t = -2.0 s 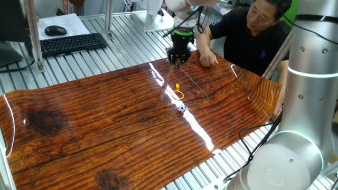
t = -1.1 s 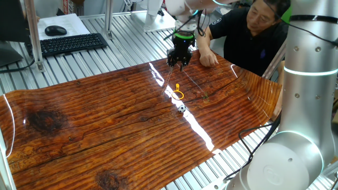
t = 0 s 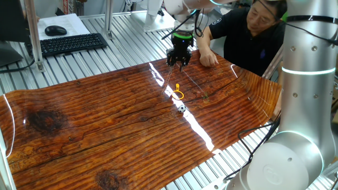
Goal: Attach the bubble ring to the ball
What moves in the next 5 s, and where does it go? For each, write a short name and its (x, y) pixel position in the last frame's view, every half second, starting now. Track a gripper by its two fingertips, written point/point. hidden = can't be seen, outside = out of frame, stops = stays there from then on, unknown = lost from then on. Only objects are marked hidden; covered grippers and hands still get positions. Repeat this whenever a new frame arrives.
gripper: (172, 70)/(180, 70) (173, 72)/(180, 72) (171, 75)/(178, 75) (171, 76)/(179, 75) (173, 75)/(176, 75) (172, 75)/(178, 76) (177, 79)/(184, 80) (177, 81)/(185, 82) (176, 83)/(184, 84) (176, 85)/(183, 85) (176, 87)/(183, 87)

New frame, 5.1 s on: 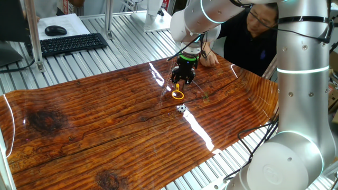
yellow bubble ring: (177, 93) (178, 93) (180, 93) (181, 92) (183, 93) (183, 94) (183, 93) (183, 95) (183, 100) (183, 103) (182, 105)
gripper: (176, 87)/(183, 88) (177, 87)/(181, 88) (178, 87)/(180, 87) (179, 86)/(181, 86) (181, 87)/(183, 88) (181, 88)/(183, 89) (182, 89)/(184, 89) (181, 89)/(183, 90) (182, 95)/(184, 96) (181, 98)/(183, 98) (180, 99)/(183, 100)

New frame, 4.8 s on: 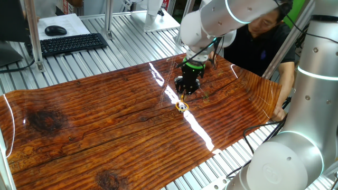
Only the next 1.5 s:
gripper: (181, 99)/(183, 99) (180, 100)/(184, 100) (186, 94)/(187, 94) (187, 92)/(187, 92)

